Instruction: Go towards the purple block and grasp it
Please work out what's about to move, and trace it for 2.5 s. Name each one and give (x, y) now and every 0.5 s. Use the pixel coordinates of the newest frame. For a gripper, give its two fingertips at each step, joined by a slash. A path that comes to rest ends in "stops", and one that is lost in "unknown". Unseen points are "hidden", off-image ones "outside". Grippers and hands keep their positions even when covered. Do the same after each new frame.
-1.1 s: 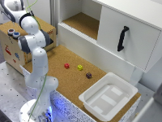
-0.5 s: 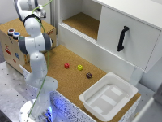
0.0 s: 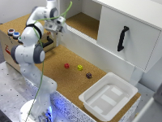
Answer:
gripper: (61, 35)/(54, 34) (77, 53)/(70, 49) (83, 59)/(76, 55) (85, 61)/(79, 57) (92, 70)/(86, 66) (94, 75)/(87, 70)

